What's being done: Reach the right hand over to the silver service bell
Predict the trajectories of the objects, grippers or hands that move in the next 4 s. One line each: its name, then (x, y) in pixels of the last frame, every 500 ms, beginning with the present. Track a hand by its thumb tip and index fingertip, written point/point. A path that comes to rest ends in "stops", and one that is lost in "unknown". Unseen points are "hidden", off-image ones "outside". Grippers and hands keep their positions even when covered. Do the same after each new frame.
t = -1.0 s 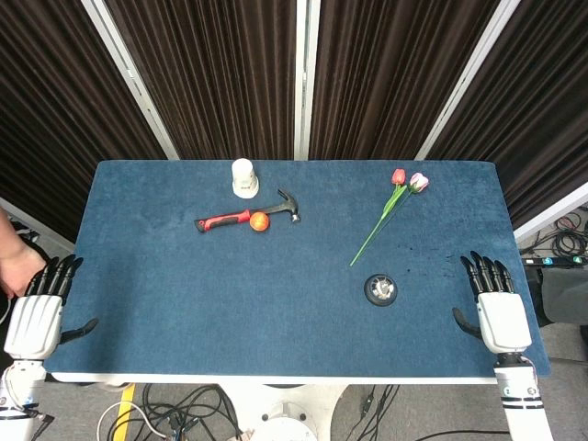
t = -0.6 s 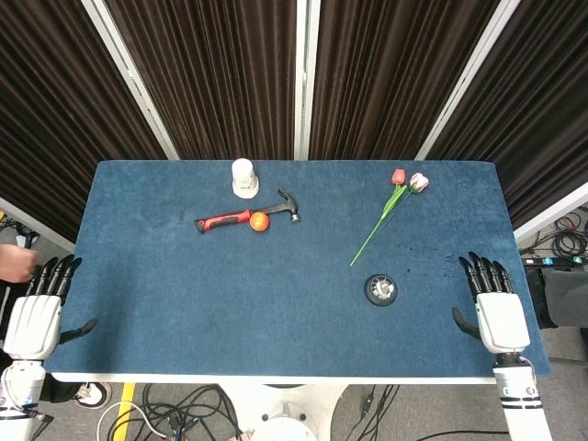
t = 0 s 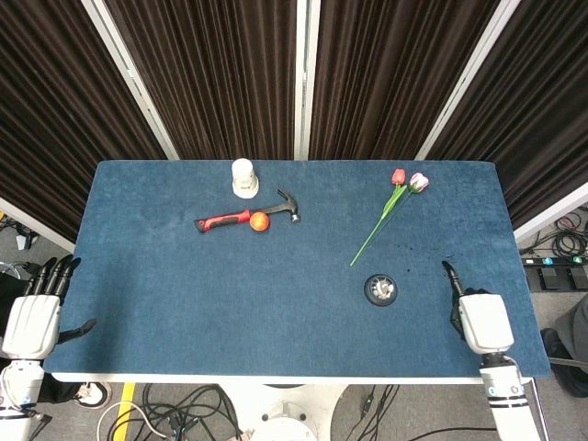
right robot hand: (455, 315)/(444, 261) (413, 329)/(389, 280) (405, 322)/(386, 280) (403, 323)/(384, 282) (405, 323)/(387, 281) (406, 321)/(386, 280) (406, 322)/(386, 281) (410, 323)/(392, 280) (422, 313)/(407, 260)

